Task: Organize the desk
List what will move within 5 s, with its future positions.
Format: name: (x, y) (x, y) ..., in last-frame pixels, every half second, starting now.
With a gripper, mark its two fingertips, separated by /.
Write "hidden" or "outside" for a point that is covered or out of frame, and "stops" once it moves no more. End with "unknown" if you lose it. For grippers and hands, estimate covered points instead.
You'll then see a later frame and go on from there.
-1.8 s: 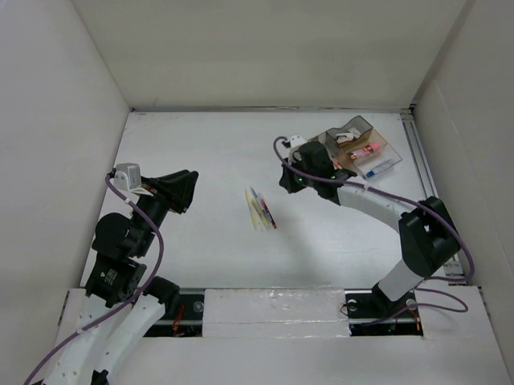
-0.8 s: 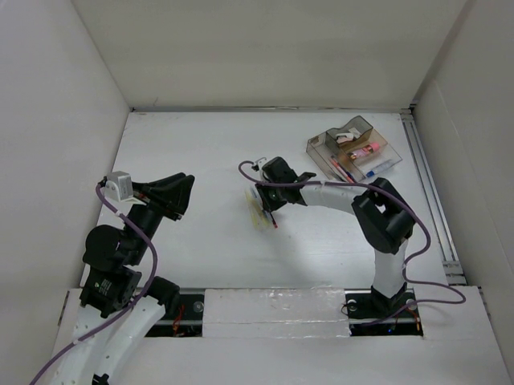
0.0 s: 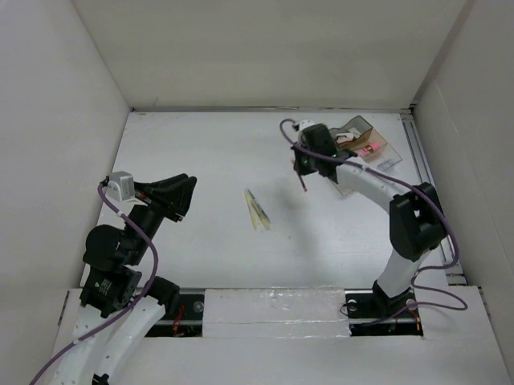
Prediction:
red pen: (299, 175) (340, 156) (341, 163) hidden (341, 171) (341, 171) hidden (341, 171) (341, 171) hidden (341, 171)
blue pen: (259, 206) (259, 206) (259, 206) (259, 206) (259, 206) (257, 204) (283, 178) (335, 166) (344, 169) hidden (345, 169)
short yellow highlighter: (260, 214) (260, 214) (260, 214) (260, 214) (259, 214) (248, 217) (237, 222) stops
long yellow highlighter: (251, 210) (251, 210) (251, 210) (251, 210) (251, 210) (241, 212) (228, 216) (219, 219) stops
robot's right gripper: (296, 167)/(296, 167) (337, 143)/(337, 143) (336, 154)/(339, 154) (310, 156)/(310, 156) (258, 201)/(261, 199) (258, 207)/(261, 204) (273, 191)/(273, 191) (339, 153)/(339, 153) (337, 155)/(343, 154) (285, 165)/(285, 165) (241, 211)/(247, 207)

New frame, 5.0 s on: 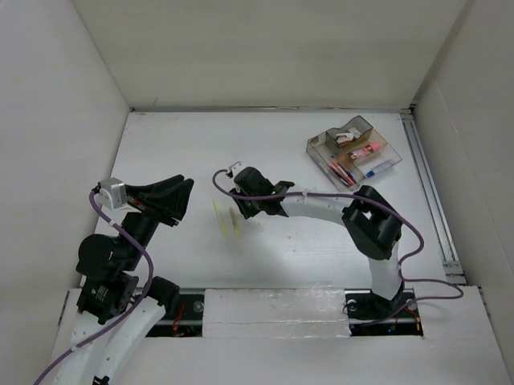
short yellow highlighter: (234, 222) (242, 221) (264, 207) (326, 166) (334, 166) (339, 169) hidden (339, 169) stops
long yellow highlighter: (219, 217) (218, 220) (220, 219) (220, 219) (222, 217) (220, 218) (222, 217) (222, 217) (212, 222) (195, 227) (183, 229)
robot's right gripper: (241, 211)/(247, 207) (238, 219)/(241, 216) (263, 199)/(263, 199) (326, 158)/(326, 158) (332, 152)/(332, 152) (326, 159)/(332, 158) (275, 171)/(275, 171) (225, 212)/(230, 207) (222, 212)/(227, 208) (214, 215)/(220, 210) (177, 236)/(186, 227)

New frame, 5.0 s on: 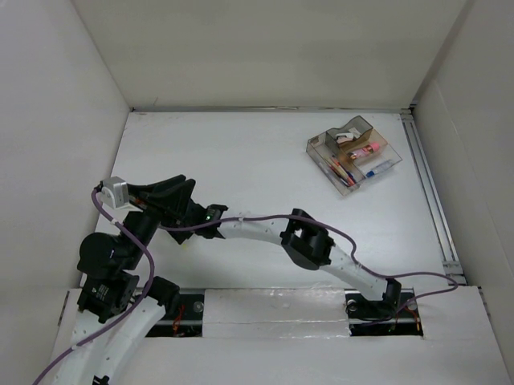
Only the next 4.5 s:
long yellow highlighter: (181, 229) (207, 226) (297, 178) (327, 167) (341, 164) (337, 169) stops
robot's left gripper: (184, 175)/(193, 178) (183, 175)/(191, 179) (183, 175)/(191, 179) (183, 175)/(191, 179) (183, 175)/(191, 179) (183, 175)/(191, 179) (187, 176)/(199, 182) (187, 175)/(204, 184) stops
robot's right gripper: (173, 236)/(182, 226) (193, 228)/(193, 228) (303, 164)/(303, 164) (341, 151)/(341, 151) (341, 159)/(341, 159) (336, 163)/(343, 164) (304, 153)/(308, 152) (268, 193)/(268, 193) (250, 220)/(250, 220) (253, 216)/(253, 216)

